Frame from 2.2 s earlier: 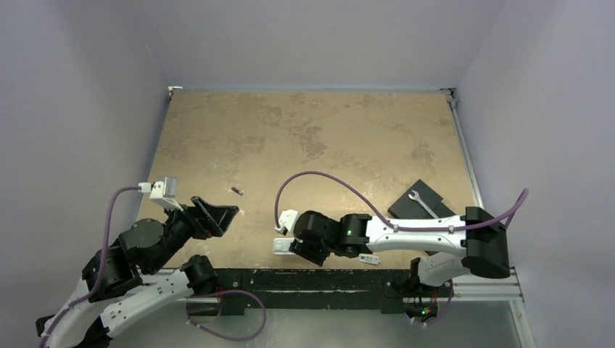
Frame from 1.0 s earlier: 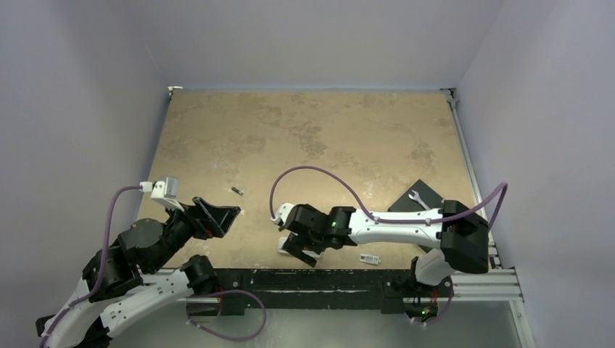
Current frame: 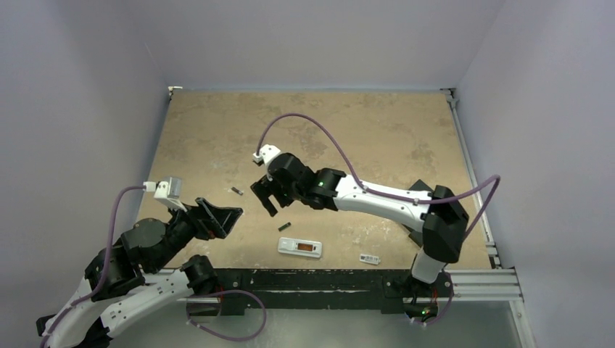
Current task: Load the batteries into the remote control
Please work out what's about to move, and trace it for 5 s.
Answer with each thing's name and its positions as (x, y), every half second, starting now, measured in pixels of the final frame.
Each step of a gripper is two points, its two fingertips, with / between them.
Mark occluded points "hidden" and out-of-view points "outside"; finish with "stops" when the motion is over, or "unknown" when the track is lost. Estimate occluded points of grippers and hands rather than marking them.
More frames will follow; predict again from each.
small dark battery: (236, 190) hidden hidden hidden hidden hidden (292, 202) hidden hidden hidden hidden
robot's left gripper: (219, 208)/(241, 209) (219, 208)/(240, 210) (219, 208)/(240, 210) (219, 208)/(240, 211) (219, 208)/(240, 210) (220, 207)/(241, 210) (226, 207)/(250, 207) (252, 219)/(277, 217) (263, 236)/(284, 235) (271, 244)/(287, 242) (275, 244)/(290, 243)
robot's right gripper: (265, 204)/(284, 185) (239, 196)/(252, 185) (233, 195)/(242, 189) (235, 191)/(242, 186) (238, 189)/(240, 187) (246, 192)/(246, 192) (280, 199)/(280, 199) (310, 211)/(310, 211) (317, 230)/(317, 230) (313, 238)/(313, 238) (309, 242)/(309, 242)

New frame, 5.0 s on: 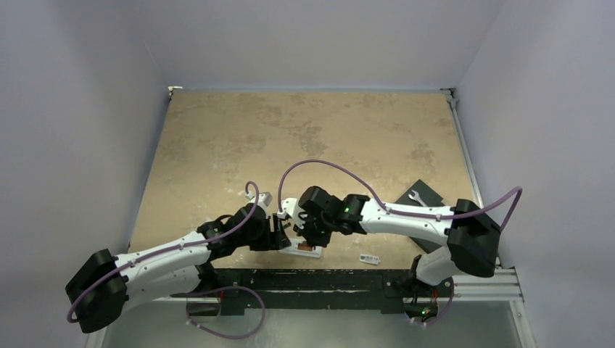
robot's right gripper: (310, 243)/(310, 243) (309, 247)/(309, 247) (307, 249)/(307, 248) (307, 249)/(307, 247) (306, 250)/(307, 247) (305, 252)/(307, 248) (305, 254)/(306, 249) (304, 252)/(306, 246) (303, 245)/(307, 237) (309, 236)/(316, 229) (315, 242)/(322, 239)

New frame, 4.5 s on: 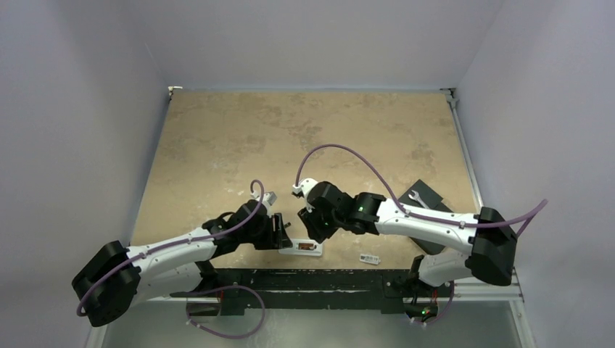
robot's right gripper: (309, 236)/(316, 229) (315, 242)/(322, 239) (316, 244)/(323, 243) (316, 246)/(321, 245) (316, 247)/(319, 246) (317, 249)/(320, 248) (317, 250)/(318, 250) (317, 251)/(317, 251) (312, 252)/(312, 252) (308, 247)/(310, 245) (313, 233)/(318, 231)

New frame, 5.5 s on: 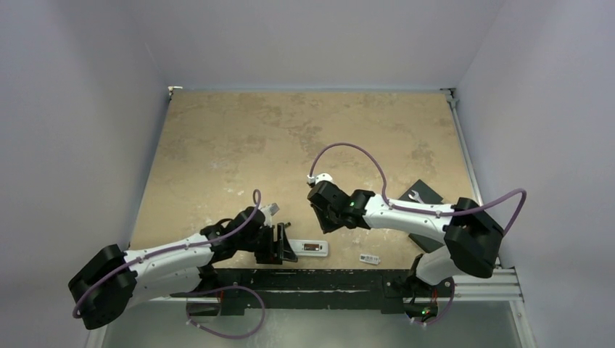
robot's left gripper: (285, 262)/(297, 259) (294, 259)/(305, 256) (299, 250)/(312, 247) (307, 245)/(319, 242) (302, 241)/(314, 240) (297, 248)/(311, 250) (300, 249)/(314, 251) (303, 249)/(316, 252) (308, 251)/(316, 253) (309, 251)/(316, 252) (303, 242)/(317, 247)
robot's right gripper: (322, 226)/(326, 224) (326, 236)/(328, 235) (327, 248)/(329, 247) (324, 254)/(325, 254) (328, 249)/(332, 248) (332, 250)/(335, 248) (334, 251)/(337, 250) (334, 251)/(337, 250) (335, 251)/(338, 250) (336, 252)/(341, 250) (334, 250)/(344, 246)

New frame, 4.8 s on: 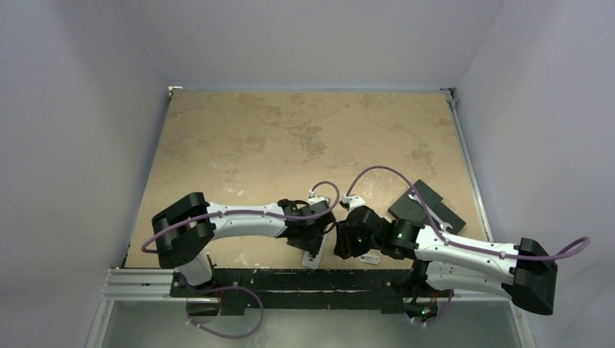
robot's left gripper: (305, 247)/(316, 250) (299, 238)/(314, 243) (287, 235)/(302, 240) (279, 233)/(298, 237) (274, 232)/(294, 236) (273, 232)/(292, 236) (268, 230)/(286, 233) (264, 228)/(282, 230) (255, 225)/(273, 226) (248, 215)/(267, 217) (243, 212)/(262, 214)
robot's right gripper: (335, 251)/(343, 248) (334, 247)/(342, 244) (332, 250)/(332, 250) (328, 258)/(328, 258) (308, 265)/(308, 265) (299, 259)/(300, 258) (298, 255)/(304, 252) (291, 239)/(303, 232) (294, 223)/(306, 212) (287, 226)/(294, 209) (287, 231)/(289, 214)

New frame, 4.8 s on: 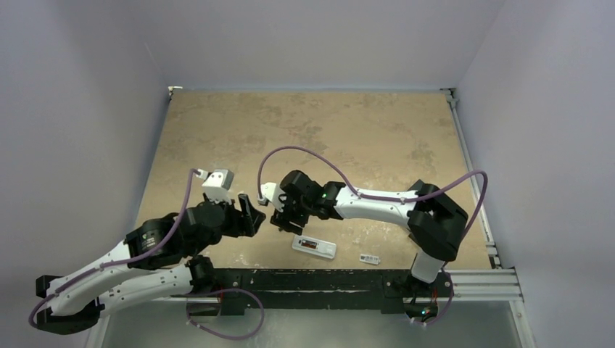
robot's left gripper: (244, 213)/(264, 215) (244, 211)/(263, 214) (245, 212)/(264, 216) (246, 212)/(265, 216) (247, 212)/(266, 216) (248, 213)/(267, 216) (248, 213)/(267, 216) (257, 220)/(275, 223) (262, 225)/(279, 228) (266, 229)/(283, 232) (266, 229)/(283, 232)
robot's right gripper: (286, 230)/(290, 212) (288, 233)/(288, 216) (287, 233)/(285, 218) (286, 231)/(285, 219) (286, 229)/(286, 222) (288, 229)/(288, 226) (293, 224)/(294, 221) (310, 227)/(311, 225) (318, 233)/(319, 231) (318, 247)/(319, 245) (315, 248)/(316, 245)

